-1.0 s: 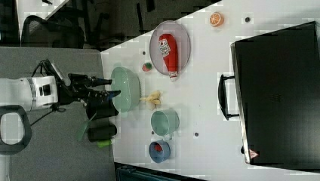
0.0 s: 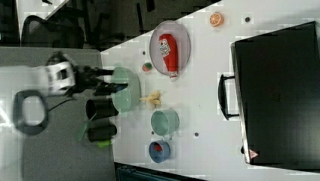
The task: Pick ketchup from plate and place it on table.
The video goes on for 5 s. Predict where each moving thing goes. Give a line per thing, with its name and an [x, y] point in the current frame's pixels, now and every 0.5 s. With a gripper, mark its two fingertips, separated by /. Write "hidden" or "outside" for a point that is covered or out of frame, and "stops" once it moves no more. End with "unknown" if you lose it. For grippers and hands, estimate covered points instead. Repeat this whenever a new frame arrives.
red ketchup bottle: [170, 55] [170, 55] [170, 55] [170, 55] [170, 55] [169, 53] [166, 51] [152, 54] [137, 58] [145, 75] [175, 105]
black robot gripper: [114, 73]/[127, 86] [158, 79]/[151, 79] [165, 66]/[160, 65] [170, 59]/[165, 58] [176, 58]/[170, 57] [178, 56]/[172, 55] [176, 55]/[170, 54] [163, 59]/[156, 59] [150, 63]/[142, 65] [158, 81]/[149, 82] [187, 110]/[177, 111]

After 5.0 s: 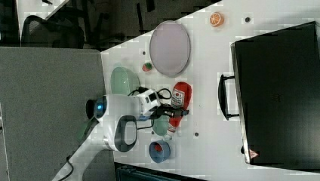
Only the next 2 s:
red ketchup bottle: [178, 107] [188, 105] stops
black robot gripper: [189, 112]/[179, 113] [194, 112]/[185, 112] [163, 106]/[157, 115] [119, 99]/[116, 119] [95, 95]/[95, 121]

